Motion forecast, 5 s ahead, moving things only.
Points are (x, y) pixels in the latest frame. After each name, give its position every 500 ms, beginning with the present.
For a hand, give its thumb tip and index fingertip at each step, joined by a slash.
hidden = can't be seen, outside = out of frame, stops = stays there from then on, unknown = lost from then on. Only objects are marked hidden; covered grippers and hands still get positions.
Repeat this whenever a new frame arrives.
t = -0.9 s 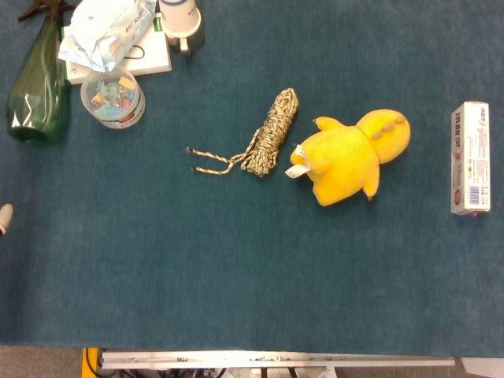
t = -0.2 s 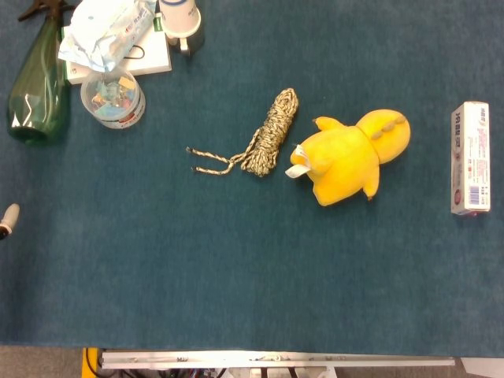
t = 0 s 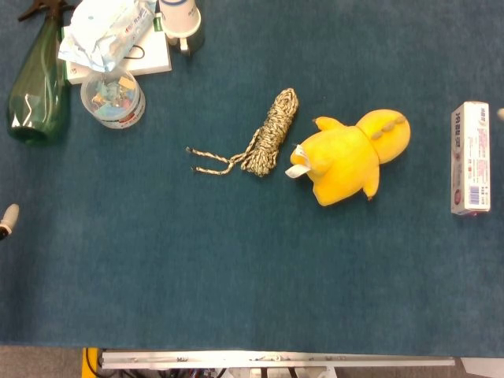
left robot hand: (15, 206)/(0, 165) (11, 206)/(0, 167) (9, 209)/(0, 169) (6, 211)/(0, 173) (5, 213)/(0, 175) stops
right robot hand: (502, 185)/(499, 113) (459, 186)/(437, 109) (398, 202)/(382, 124) (349, 206)/(339, 129) (329, 193)/(317, 120) (306, 196)/(294, 128) (292, 216)/(276, 150) (291, 228)/(271, 160) (310, 213)/(294, 142) (308, 213)/(292, 145) (294, 226)/(276, 157)

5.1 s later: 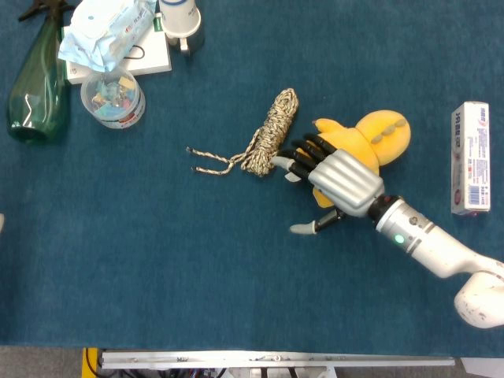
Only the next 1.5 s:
left robot hand: (1, 215)/(0, 177) (1, 213)/(0, 176) (5, 207)/(0, 169) (9, 200)/(0, 162)
right robot hand: (291, 229)/(272, 160) (293, 239)/(268, 164) (364, 204)/(353, 117) (459, 186)/(465, 96)

